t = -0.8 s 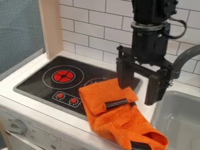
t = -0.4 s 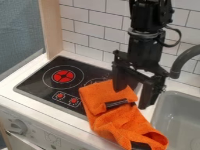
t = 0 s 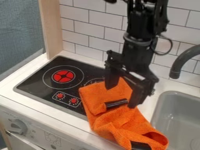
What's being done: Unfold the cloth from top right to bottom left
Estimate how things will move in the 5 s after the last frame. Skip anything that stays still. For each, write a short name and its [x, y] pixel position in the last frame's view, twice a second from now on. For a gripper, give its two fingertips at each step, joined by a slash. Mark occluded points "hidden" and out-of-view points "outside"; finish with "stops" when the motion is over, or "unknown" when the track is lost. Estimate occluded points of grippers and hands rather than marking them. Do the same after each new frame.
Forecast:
orange cloth with black tape: [120, 115] [120, 115] [120, 115] [120, 115] [120, 116] [120, 115] [117, 111] [115, 108] [112, 106] stops
black robot gripper: [109, 88]/[131, 107] [109, 92]/[127, 112] [114, 94]/[131, 113] [111, 95]/[127, 110] [118, 102]/[122, 106] [114, 98]/[117, 101] [99, 75]/[103, 77] [88, 63]/[92, 65] [81, 61]/[85, 63] [79, 63]/[83, 65] [74, 62]/[83, 68]

